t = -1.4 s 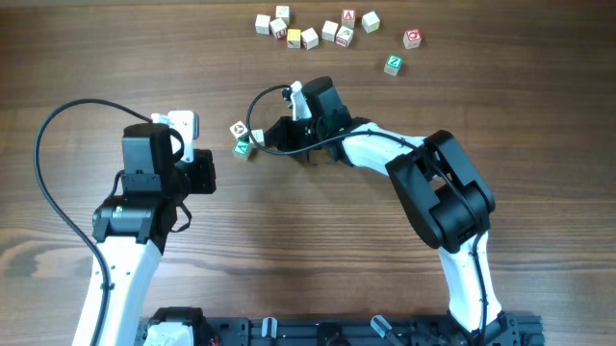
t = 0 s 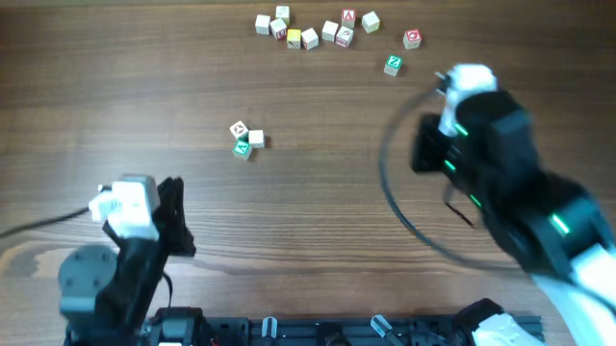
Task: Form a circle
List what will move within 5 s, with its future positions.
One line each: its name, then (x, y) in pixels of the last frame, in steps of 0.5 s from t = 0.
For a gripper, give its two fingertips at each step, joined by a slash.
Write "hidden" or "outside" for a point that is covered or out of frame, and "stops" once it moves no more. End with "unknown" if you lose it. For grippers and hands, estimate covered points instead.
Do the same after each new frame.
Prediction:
robot's left gripper: (175, 178)/(180, 178) (166, 205)/(222, 212) (174, 232)/(227, 236) (174, 232)/(227, 236) (174, 232)/(227, 236) (174, 232)/(227, 236) (174, 232)/(227, 236) (173, 232)/(226, 236) (158, 174)/(216, 184) (172, 180)/(223, 186) (173, 181)/(225, 186)
robot's right gripper: (426, 119)/(426, 119) (493, 178)/(556, 183) (502, 174)/(565, 184) (601, 223)/outside (555, 166)/(599, 163) (493, 162)/(527, 172) (481, 168)/(513, 183) stops

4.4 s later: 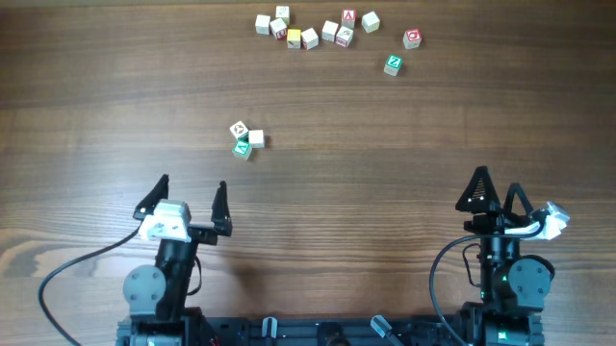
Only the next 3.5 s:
robot's right gripper: (481, 168)/(513, 183) (481, 168)/(513, 183) (481, 168)/(513, 183) (462, 172)/(509, 178) (456, 175)/(509, 176) stops

